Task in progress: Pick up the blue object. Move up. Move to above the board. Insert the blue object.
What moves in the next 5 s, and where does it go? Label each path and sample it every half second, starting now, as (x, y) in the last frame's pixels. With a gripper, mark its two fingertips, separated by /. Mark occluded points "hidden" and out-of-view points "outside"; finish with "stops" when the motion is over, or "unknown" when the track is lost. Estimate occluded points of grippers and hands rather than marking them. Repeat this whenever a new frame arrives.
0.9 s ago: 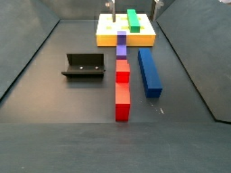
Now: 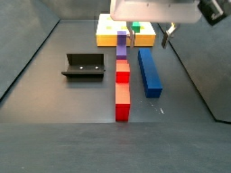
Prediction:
long blue block: (149, 72) (149, 72) (149, 72) (149, 72) (152, 72) (156, 72) (157, 71) (159, 65) (162, 59) hidden hidden
gripper: (132, 46)/(161, 47) (133, 59)/(161, 60) (137, 66)/(163, 66) (138, 69)/(164, 70) (140, 71)/(165, 71) (148, 71)/(159, 71) (148, 70)/(160, 70) (149, 70)/(160, 70) (152, 59)/(165, 59) (162, 19)/(177, 19) outside

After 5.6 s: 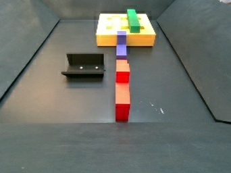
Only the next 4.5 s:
long blue block: hidden hidden hidden hidden (116, 2) (116, 4) (117, 7) (117, 11) (116, 15) (115, 19)
gripper: outside outside outside outside outside outside (112, 4)/(121, 4) (113, 10)/(122, 10) (110, 16)/(118, 16) (110, 20)/(118, 20)

